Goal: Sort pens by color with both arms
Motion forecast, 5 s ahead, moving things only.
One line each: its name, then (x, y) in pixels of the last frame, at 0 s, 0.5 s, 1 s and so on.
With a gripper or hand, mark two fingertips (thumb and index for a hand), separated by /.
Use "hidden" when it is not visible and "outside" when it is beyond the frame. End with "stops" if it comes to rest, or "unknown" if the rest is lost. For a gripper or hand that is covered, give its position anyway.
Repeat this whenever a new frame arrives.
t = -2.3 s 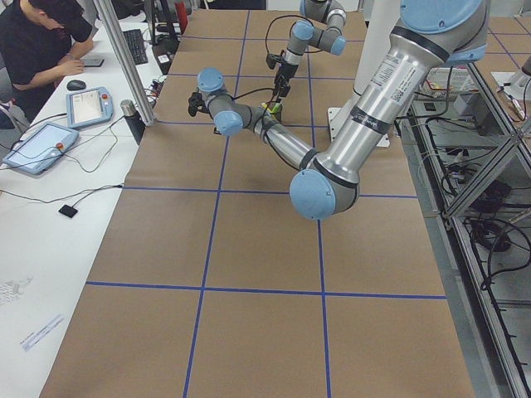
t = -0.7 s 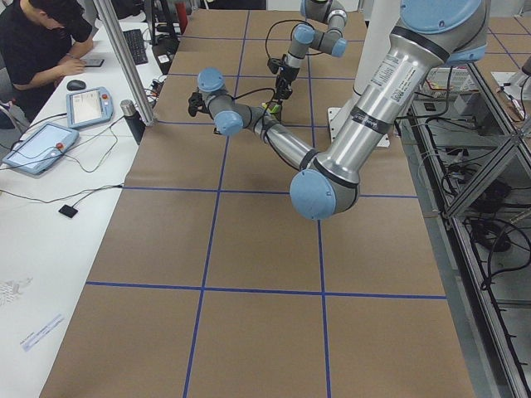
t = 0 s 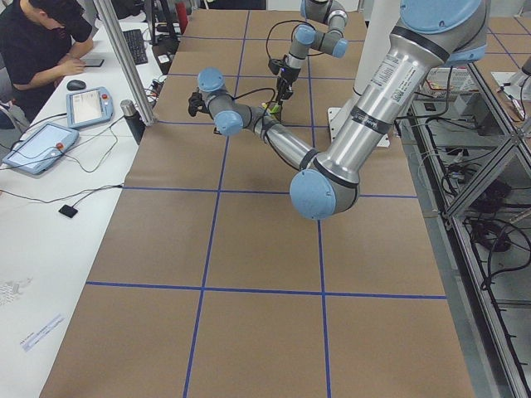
green marker pen: (271, 111) (271, 111) (270, 108) (268, 104) (266, 99) (258, 92) (251, 84) (236, 91) (221, 101) (217, 111) (224, 120)
robot's left gripper: (224, 133)/(225, 126) (224, 133)/(225, 126) (224, 133)/(225, 126) (224, 133)/(226, 126) (224, 133)/(226, 126) (224, 132)/(226, 125) (224, 130)/(226, 124) (227, 127)/(229, 120) (232, 127)/(234, 120) stops
robot's right gripper: (279, 106)/(277, 103) (279, 106)/(278, 104) (280, 106)/(279, 104) (277, 101)/(276, 100) (270, 91)/(269, 89) (266, 79)/(265, 78) (257, 73)/(257, 72) (238, 82)/(238, 81) (222, 93)/(222, 92) (222, 103)/(222, 102) (225, 106)/(226, 104)

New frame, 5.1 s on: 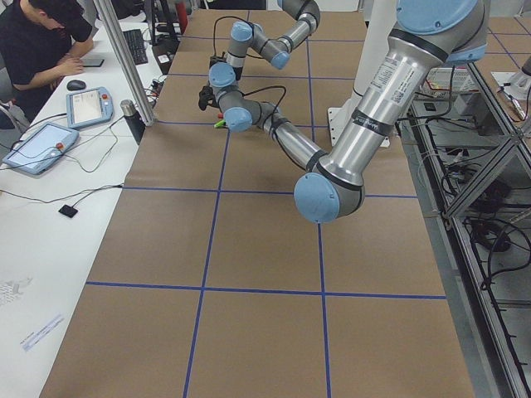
robot's left gripper: (233, 127)/(235, 120) (238, 125)/(240, 118) (247, 116)/(248, 109) (252, 104)/(253, 98) (251, 102)/(251, 96) (258, 103)/(257, 96) (261, 102)/(260, 93) (258, 102)/(258, 94) (256, 108)/(256, 100) stops
robot's right gripper: (226, 106)/(226, 103) (228, 88)/(230, 83) (229, 67)/(231, 63) (226, 56)/(230, 51) (225, 48)/(230, 43) stops

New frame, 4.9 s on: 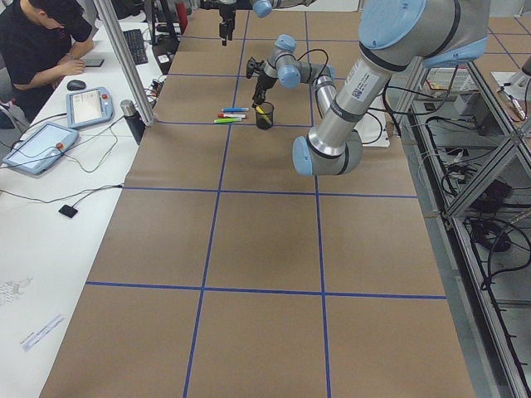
hand on the left: (80, 62)/(85, 67) (80, 62)/(85, 67) (80, 62)/(85, 67) (80, 62)/(85, 67) (80, 62)/(85, 67) (80, 62)/(85, 67) (81, 61)/(87, 67) (83, 58)/(90, 65) (85, 57)/(93, 63) (87, 57)/(96, 61) (80, 66)/(87, 71)
hand on the right: (60, 62)/(61, 69) (60, 62)/(61, 69) (60, 62)/(61, 69) (60, 62)/(61, 69) (59, 63)/(61, 70) (59, 64)/(60, 71) (58, 67)/(58, 75) (55, 74)/(56, 82) (54, 77)/(55, 85) stops

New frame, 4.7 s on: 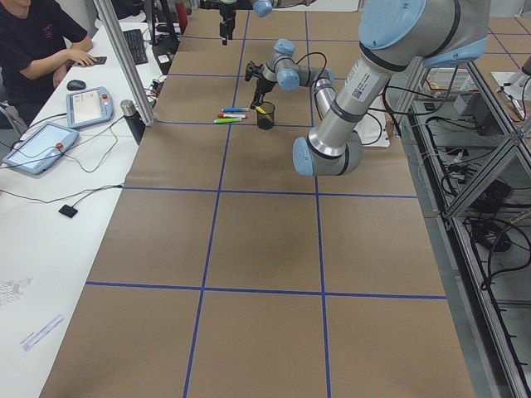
hand on the left: (88, 56)/(97, 61) (76, 70)/(82, 75) (64, 84)/(68, 90) stops

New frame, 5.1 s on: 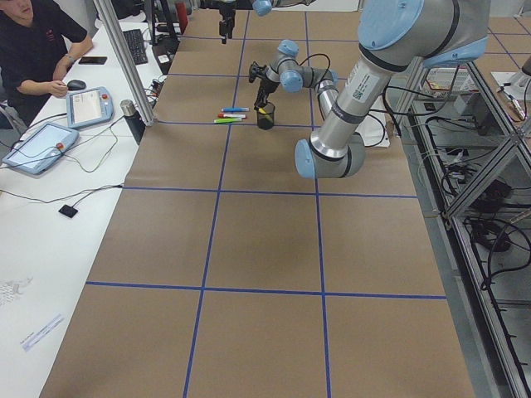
yellow marker pen: (264, 114) (265, 110) (267, 107) (258, 101) (245, 93) (236, 99) (228, 106) (220, 113) (223, 116) (226, 117) (227, 121)
robot's left gripper: (256, 110)/(256, 106) (256, 109)/(256, 106) (257, 102)/(257, 100) (253, 95)/(253, 92) (235, 88)/(235, 85) (214, 95)/(214, 92) (208, 106)/(208, 103) (210, 113)/(210, 110) (213, 116)/(213, 113) (216, 116)/(216, 113) (220, 116)/(220, 113)

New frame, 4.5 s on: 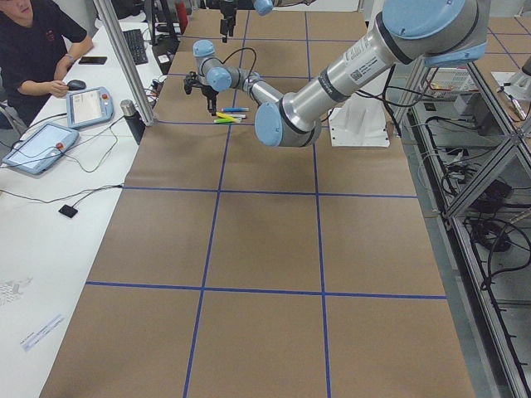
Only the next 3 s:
robot's left gripper: (216, 116)/(216, 113) (220, 116)/(220, 113) (220, 117)/(220, 111) (198, 114)/(200, 104) (174, 140)/(179, 126) (170, 202)/(182, 178) (198, 258)/(210, 230)
robot's right gripper: (226, 44)/(231, 38) (227, 41)/(231, 35) (226, 40)/(230, 34) (223, 29)/(226, 24) (223, 19)/(223, 14) (230, 12)/(229, 7) (243, 6)/(241, 1)

